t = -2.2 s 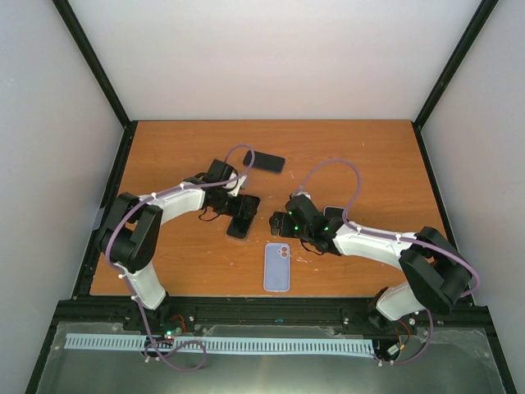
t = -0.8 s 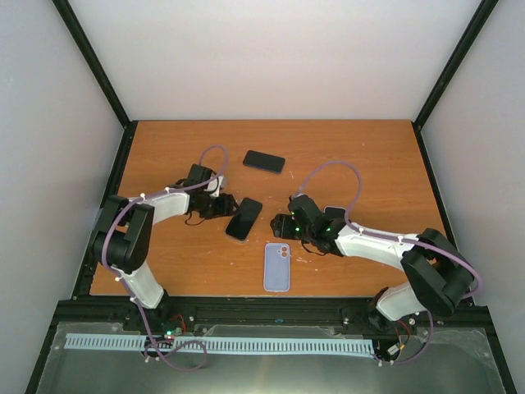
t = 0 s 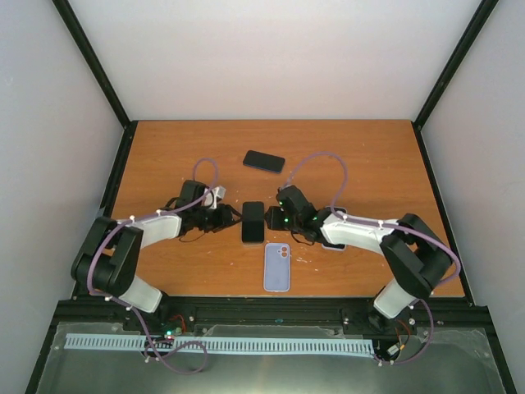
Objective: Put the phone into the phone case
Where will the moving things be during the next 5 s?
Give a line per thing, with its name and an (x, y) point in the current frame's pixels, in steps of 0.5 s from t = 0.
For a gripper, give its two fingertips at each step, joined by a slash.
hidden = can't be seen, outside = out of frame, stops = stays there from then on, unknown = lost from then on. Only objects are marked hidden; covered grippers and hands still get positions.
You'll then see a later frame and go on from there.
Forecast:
black phone in clear case: (253, 222) (253, 222) (250, 224) (250, 224) (248, 224) (246, 226) (246, 226) (246, 225) (245, 224) stops
robot's left gripper: (234, 221)/(242, 217) (229, 215)/(239, 210) (233, 215)/(241, 211) (235, 214)/(240, 212) (231, 220)/(238, 217) (234, 225)/(237, 224) (228, 224)/(235, 220) (231, 229)/(236, 227) (232, 229)/(238, 226) stops
robot's right gripper: (266, 216)/(277, 217) (261, 212)/(270, 213) (255, 214)/(259, 214) (254, 215)/(258, 215) (256, 222)/(258, 222) (253, 226)/(257, 227) (249, 227)/(259, 228) (243, 224)/(253, 227) (243, 221)/(254, 226) (243, 220)/(253, 226) (242, 215)/(251, 221)

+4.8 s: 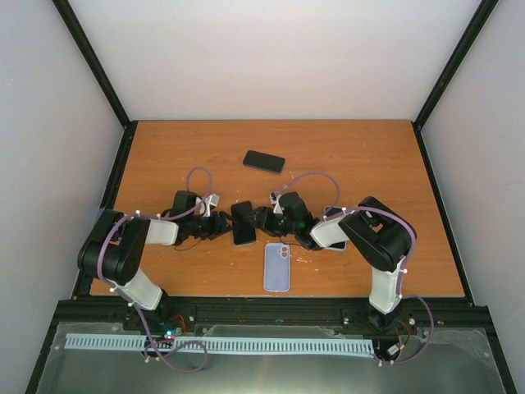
robot's left gripper: (231, 229)/(240, 224) (232, 230)/(240, 226) (232, 231)/(240, 226) (231, 230)/(239, 226) (232, 230)/(240, 226) (229, 229)/(238, 225) (229, 206)/(238, 202) (235, 202)/(236, 203) stops
robot's right gripper: (243, 218)/(252, 223) (237, 216)/(246, 222) (241, 224)/(245, 226) (240, 224)/(245, 227) (242, 226)/(243, 227) (246, 228)/(247, 229) (258, 214)/(259, 214) (259, 225)/(260, 224) (256, 229)/(257, 228) (256, 228)/(257, 227) (253, 221)/(253, 221)

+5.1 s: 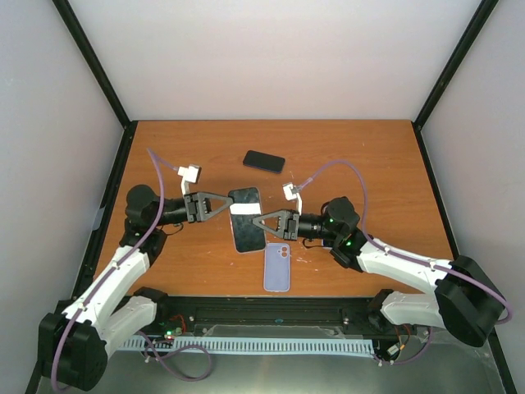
black phone in clear case: (247, 220) (248, 222) (248, 224) (248, 228) (248, 233) (249, 228) (250, 223) (254, 217) (270, 198) (295, 197) (303, 207)
robot's left gripper: (233, 200)/(232, 200) (232, 198)/(232, 197) (234, 200)/(234, 200) (236, 205)/(236, 205) (237, 207)/(237, 207) (237, 202)/(237, 202) (238, 199)/(238, 199) (238, 198)/(239, 196) (237, 209)/(241, 205) (227, 207)/(240, 205) (223, 209)/(239, 207)
robot's right gripper: (253, 221)/(253, 220) (254, 223)/(254, 223) (254, 221)/(255, 221) (253, 207)/(256, 206) (257, 206)/(258, 206) (257, 219)/(263, 218) (258, 224)/(259, 224) (259, 223)/(260, 223) (272, 202)/(273, 202) (302, 201)/(304, 202) (305, 207)/(306, 207)

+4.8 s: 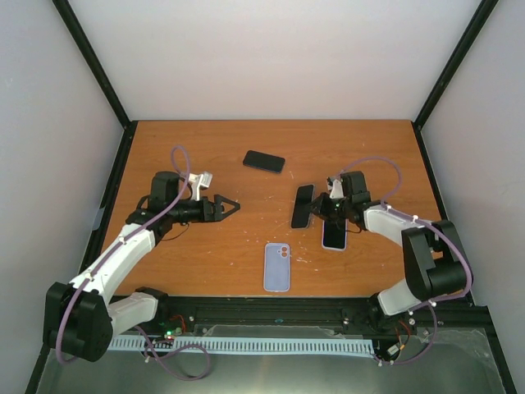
black phone with blue edge: (264, 162) (264, 162) (264, 162) (264, 162) (264, 162) (264, 162) (264, 162) (264, 162) (261, 165) (252, 183) (250, 208)
robot's left gripper: (224, 208)/(239, 207) (222, 210)/(238, 208) (221, 209)/(238, 207) (220, 209)/(237, 206) (216, 209)/(235, 205) (210, 202)/(231, 196) (212, 206)/(232, 199) (214, 213)/(233, 205) (213, 211)/(232, 204) (209, 209)/(229, 201) (204, 210)/(225, 201)
robot's right gripper: (306, 207)/(308, 208) (306, 208)/(307, 209) (309, 209)/(314, 212) (310, 202)/(323, 210) (306, 210)/(328, 221) (298, 196)/(320, 203) (275, 159)/(296, 161) (262, 151)/(281, 152) (242, 154)/(260, 154) (233, 176)/(248, 172) (224, 204)/(234, 197)

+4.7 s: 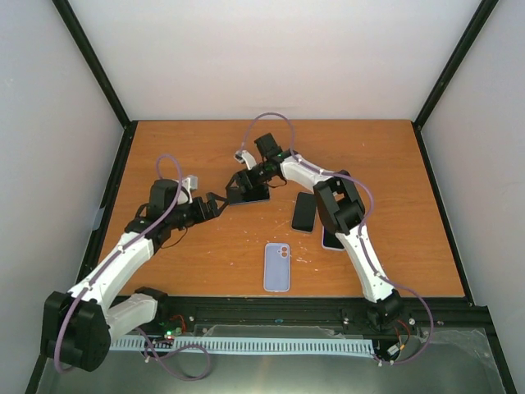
black phone with blue edge: (248, 194) (252, 220) (256, 227) (256, 227) (255, 227) (251, 228) (249, 236) stops
robot's left gripper: (207, 210)/(227, 201) (204, 210)/(225, 201) (209, 207)/(231, 200) (229, 213)/(248, 208) (232, 221)/(250, 216) (233, 231)/(249, 226) (230, 231)/(249, 225) (233, 225)/(259, 222) (235, 226)/(261, 226) (237, 229)/(264, 232) (237, 228)/(262, 231)
robot's right gripper: (227, 192)/(239, 186) (228, 218)/(238, 211) (249, 221)/(265, 217) (269, 228)/(284, 229) (263, 230)/(278, 232) (253, 214)/(267, 218) (254, 203)/(269, 207) (284, 216)/(307, 219) (298, 223)/(325, 226) (301, 224)/(328, 227) (306, 225)/(333, 229)

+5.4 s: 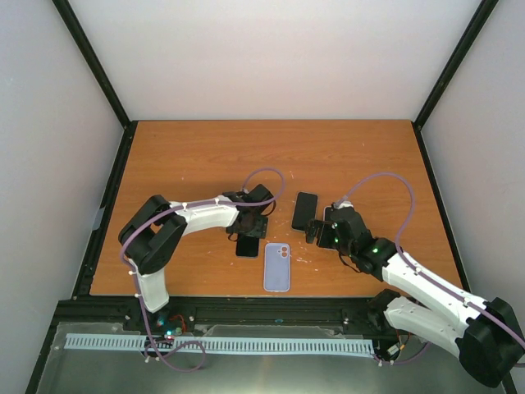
black phone with blue edge: (249, 236) (251, 241) (263, 247) (280, 258) (281, 262) (280, 264) (278, 266) (278, 266) (278, 266) (273, 266) (269, 266)
robot's left gripper: (238, 228)/(261, 232) (237, 236)/(260, 239) (257, 242)/(278, 242) (272, 252)/(293, 251) (272, 255)/(293, 254) (270, 257)/(291, 255) (266, 255)/(290, 252) (254, 245)/(273, 241) (255, 255)/(269, 252) (258, 258)/(268, 256) (254, 259)/(266, 258)
robot's right gripper: (306, 225)/(333, 229) (300, 234)/(324, 238) (301, 234)/(324, 238) (304, 233)/(328, 238) (305, 235)/(329, 240) (306, 237)/(329, 242) (306, 239)/(329, 244) (302, 247)/(315, 250) (291, 256)/(298, 257) (279, 258)/(283, 259) (276, 257)/(279, 258)

